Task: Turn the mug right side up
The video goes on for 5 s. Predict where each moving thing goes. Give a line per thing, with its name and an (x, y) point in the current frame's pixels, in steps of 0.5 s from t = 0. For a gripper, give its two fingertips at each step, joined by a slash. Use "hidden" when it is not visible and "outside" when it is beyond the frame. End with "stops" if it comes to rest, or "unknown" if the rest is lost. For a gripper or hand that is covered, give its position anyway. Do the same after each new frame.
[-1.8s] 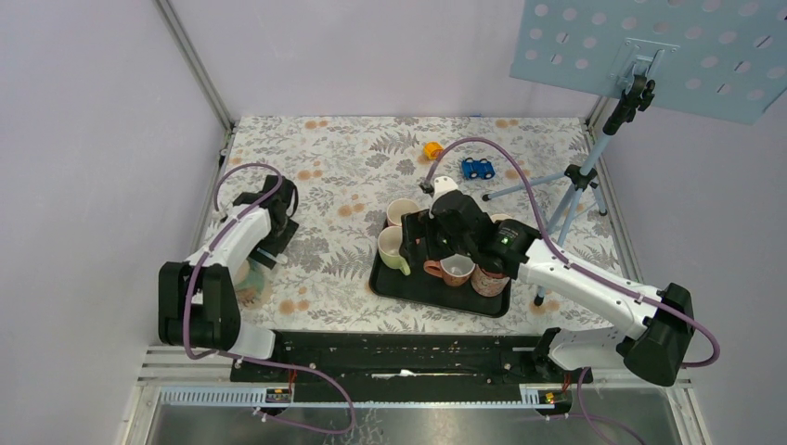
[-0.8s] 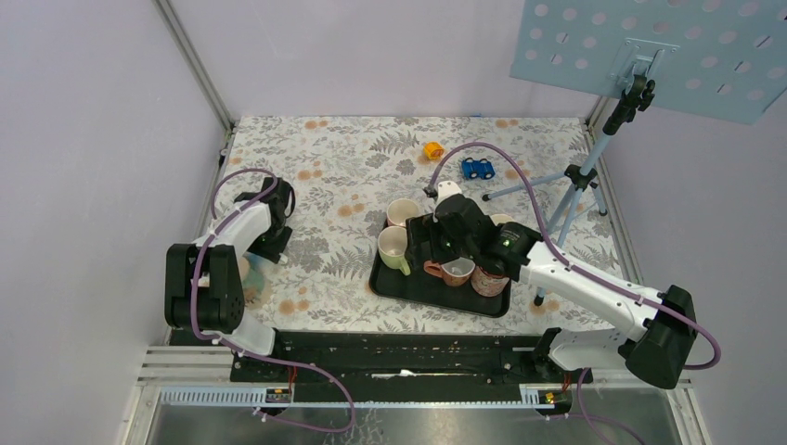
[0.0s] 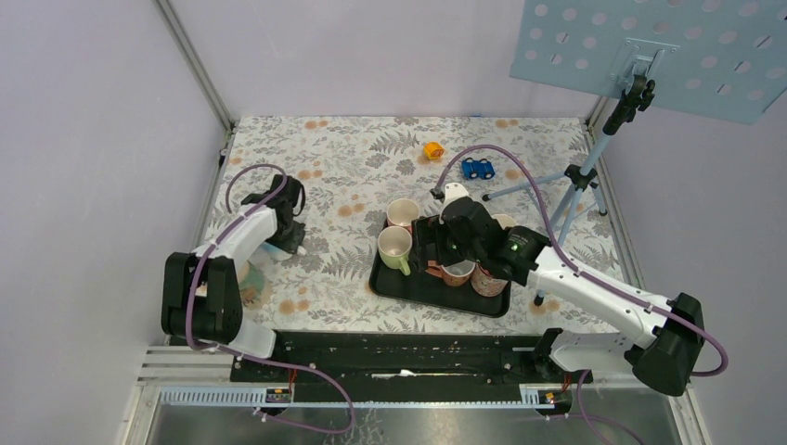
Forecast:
blue and white mug: (274, 246) (300, 215) (331, 175) (364, 140) (388, 129) (398, 127) (400, 126) (401, 129) (404, 135) (408, 145) (419, 159)
robot's left gripper: (295, 250)/(296, 247) (317, 238)/(320, 235) (342, 201)/(345, 199) (369, 164)/(371, 163) (390, 160)/(392, 158) (400, 159)/(401, 158) (401, 159)/(402, 158) (402, 162)/(403, 161) (402, 167)/(405, 165) (399, 172)/(408, 169) (400, 178)/(415, 175)
robot's right gripper: (411, 255)/(444, 245) (407, 249)/(440, 241) (395, 233)/(425, 227) (388, 198)/(408, 197) (387, 175)/(394, 178) (387, 171)/(387, 174) (388, 171)/(388, 172) (389, 174)/(389, 175) (393, 181)/(394, 181) (399, 189)/(402, 189) (410, 198)/(413, 199)

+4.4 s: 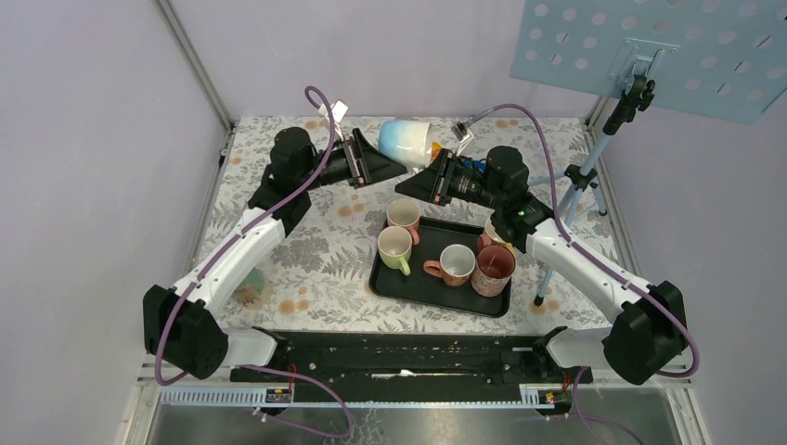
blue and white mug: (406, 143) (417, 156) (428, 169) (433, 185) (434, 203) (435, 221) (434, 230) stops
robot's left gripper: (400, 171)/(407, 167) (399, 177)/(413, 174) (398, 182)/(417, 179) (393, 182)/(414, 179) (394, 184)/(415, 181) (390, 189)/(412, 185) (389, 189)/(411, 185) (383, 214)/(405, 205) (380, 218)/(402, 209) stops
robot's right gripper: (397, 186)/(399, 187) (407, 196)/(411, 197) (421, 209)/(425, 210) (435, 218)/(441, 219) (446, 212)/(452, 213) (433, 221)/(440, 221) (436, 228)/(443, 227) (431, 226)/(438, 226) (424, 236)/(430, 237) stops

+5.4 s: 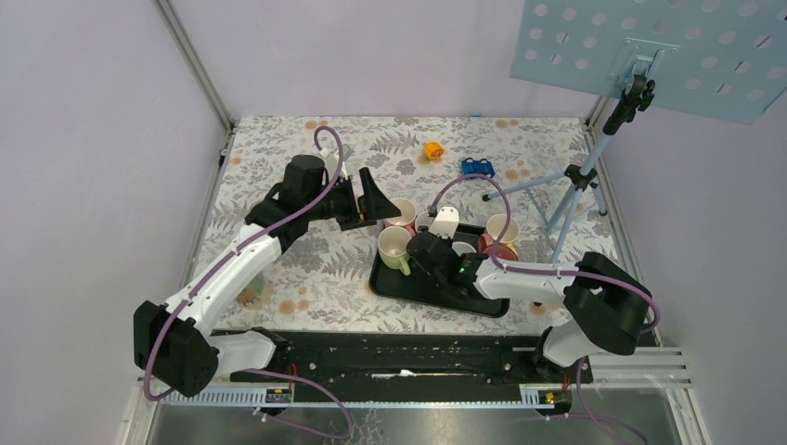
tall cream and green patterned mug: (247, 283) (247, 283) (247, 283) (247, 283) (247, 283) (247, 283) (247, 283) (247, 283) (247, 283) (246, 283) (269, 272)
robot's left gripper: (378, 220)/(400, 212) (378, 220)/(400, 212) (378, 221)/(400, 212) (377, 221)/(400, 212) (372, 220)/(396, 210) (338, 215)/(367, 201) (271, 238)/(301, 213) (232, 274)/(250, 238) (230, 292)/(243, 258) (231, 296)/(243, 263) (235, 288)/(251, 260)
robot's right gripper: (418, 247)/(427, 248) (421, 252)/(435, 252) (419, 251)/(437, 251) (420, 251)/(439, 251) (417, 248)/(440, 248) (406, 244)/(441, 240) (401, 249)/(434, 242) (396, 251)/(427, 243) stops

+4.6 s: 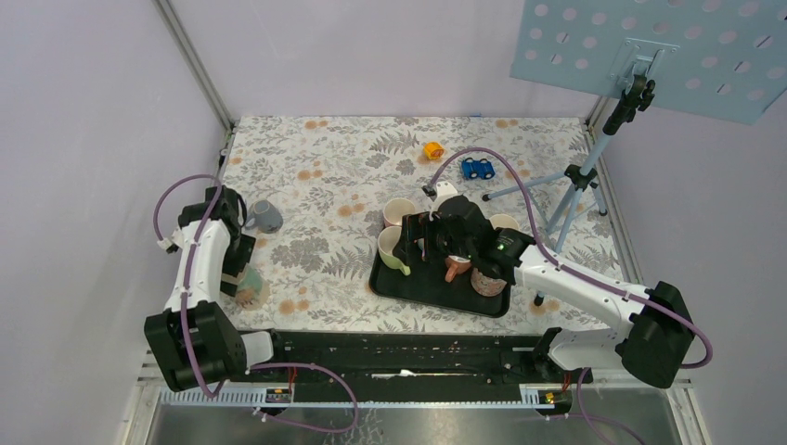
tall cream and green patterned mug: (246, 283) (273, 270) (300, 257) (307, 255) (306, 254) (307, 252) stops
robot's left gripper: (232, 295)/(245, 263) (239, 285)/(257, 258) (285, 262)/(312, 244) (294, 262)/(323, 241) (288, 258)/(313, 232) (274, 258)/(296, 230) (272, 258)/(293, 231) (285, 252)/(309, 228) (281, 249)/(305, 226) (272, 249)/(293, 222) (279, 251)/(288, 234)

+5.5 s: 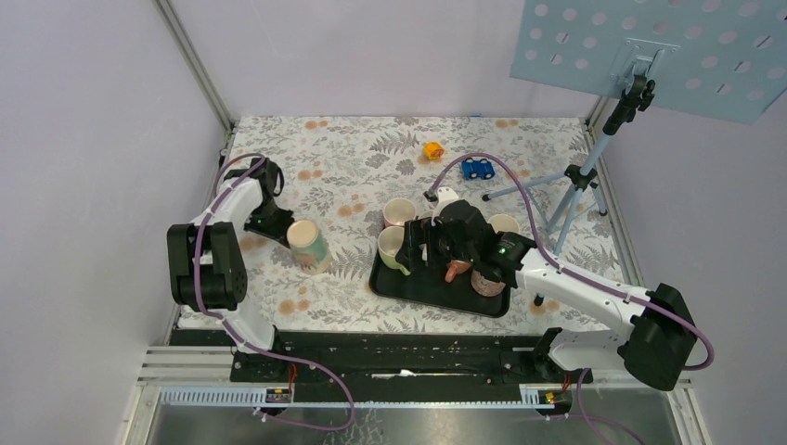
tall cream and green patterned mug: (309, 246) (309, 245) (314, 240) (314, 231) (319, 214) (334, 202) (347, 199) (357, 196) (363, 195) (367, 197) (364, 203)
robot's left gripper: (290, 246)/(292, 241) (293, 239)/(296, 235) (302, 222)/(306, 218) (309, 211)/(314, 208) (313, 187)/(319, 186) (331, 171)/(337, 171) (347, 171)/(351, 172) (354, 169)/(358, 170) (363, 165)/(366, 167) (367, 168)/(370, 170) (365, 174)/(368, 176)
robot's right gripper: (397, 257)/(427, 248) (397, 257)/(427, 248) (390, 254)/(420, 246) (376, 244)/(403, 233) (365, 208)/(387, 196) (353, 173)/(369, 159) (360, 157)/(369, 144) (360, 163)/(361, 152) (363, 162)/(360, 153) (367, 165)/(365, 160) (365, 171)/(364, 167)

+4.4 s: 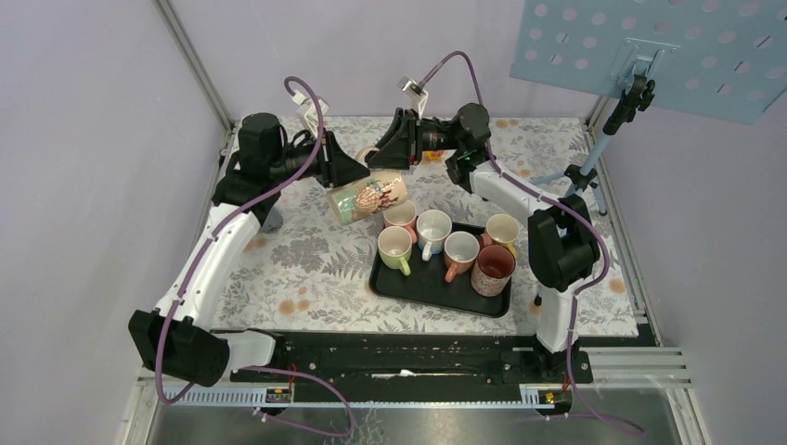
tall cream and green patterned mug: (368, 197) (365, 202) (363, 206) (362, 207) (368, 210) (375, 213) (388, 223) (407, 241) (428, 266) (443, 285) (444, 290)
robot's left gripper: (366, 167)/(369, 169) (365, 173)/(369, 175) (360, 177)/(364, 179) (356, 177)/(361, 180) (353, 171)/(359, 174) (354, 167)/(361, 170) (334, 168)/(354, 169) (342, 199)/(362, 200) (360, 228)/(378, 229) (392, 262)/(406, 265) (400, 268)/(414, 270)
robot's right gripper: (366, 165)/(364, 159) (366, 169)/(364, 166) (362, 173)/(361, 169) (362, 175)/(363, 171) (366, 179)/(368, 175) (373, 185)/(376, 182) (382, 193)/(385, 190) (401, 210)/(405, 207) (423, 241)/(427, 238) (431, 256)/(436, 253) (429, 262)/(435, 259)

